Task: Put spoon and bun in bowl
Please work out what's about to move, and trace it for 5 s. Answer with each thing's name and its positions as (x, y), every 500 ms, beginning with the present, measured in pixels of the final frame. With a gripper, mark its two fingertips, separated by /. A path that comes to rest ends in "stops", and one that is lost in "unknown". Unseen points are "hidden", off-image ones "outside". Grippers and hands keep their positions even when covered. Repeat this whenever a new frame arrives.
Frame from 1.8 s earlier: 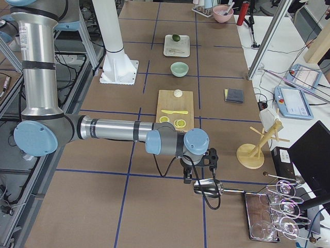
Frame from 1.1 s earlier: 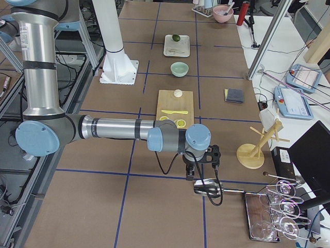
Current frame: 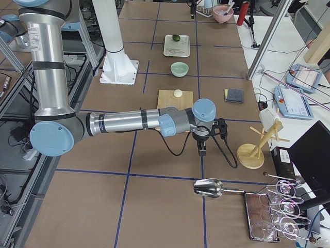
white spoon: (176, 51) (176, 51) (176, 51) (176, 51) (176, 51) (176, 51) (176, 51) (176, 50) (177, 49) (180, 46) (188, 44)
robot's left gripper: (193, 15)/(191, 19) (187, 30)/(186, 35) (181, 41)/(181, 46) (180, 46)/(179, 52) (179, 48)/(178, 53) (178, 49)/(178, 54) (178, 50)/(178, 54) (178, 52)/(178, 53) (178, 50)/(178, 51) (184, 43)/(184, 44) (186, 45)/(187, 46)
robot's right gripper: (198, 136)/(201, 153) (199, 125)/(201, 140) (198, 113)/(198, 128) (195, 106)/(195, 120) (194, 103)/(194, 117) (194, 101)/(194, 115) (193, 99)/(193, 112) (192, 98)/(192, 112) (190, 95)/(190, 109) (186, 90)/(186, 102) (180, 86)/(180, 97)

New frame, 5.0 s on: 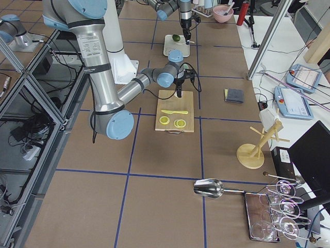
white round bun: (178, 94) (179, 93) (179, 92) (180, 91) (182, 91) (183, 90) (184, 87) (185, 81) (184, 72) (182, 63) (180, 65)
white spoon: (188, 43) (186, 48) (185, 53) (184, 58) hidden hidden hidden hidden hidden (184, 68) (184, 68)
robot's left gripper: (186, 45)/(187, 45) (185, 48)/(186, 49) (183, 52)/(184, 52) (183, 59)/(184, 60) (182, 65)/(183, 65) (183, 66)/(184, 66) (185, 64)/(187, 65) (187, 56)/(192, 58) (192, 37)/(195, 41) (199, 22)/(201, 27) (202, 14)/(203, 19)
robot's right gripper: (181, 86)/(180, 97) (175, 89)/(175, 99) (175, 90)/(175, 96) (176, 91)/(176, 93) (178, 90)/(178, 91) (179, 89)/(179, 90) (179, 88)/(179, 89) (180, 82)/(181, 83) (182, 68)/(182, 69) (179, 63)/(179, 64) (177, 60)/(178, 65)

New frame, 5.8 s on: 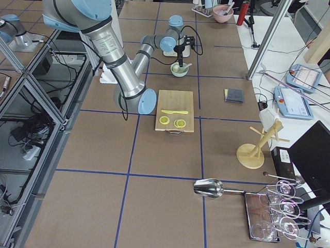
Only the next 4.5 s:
robot's left gripper: (202, 5)/(202, 10) outside/(200, 1) outside outside outside outside stops
robot's right gripper: (180, 57)/(181, 66) (186, 70)/(189, 79) (195, 95)/(200, 107) (197, 130)/(203, 146) (191, 146)/(196, 164) (189, 152)/(194, 171) (185, 159)/(189, 178) (186, 159)/(189, 178) stops

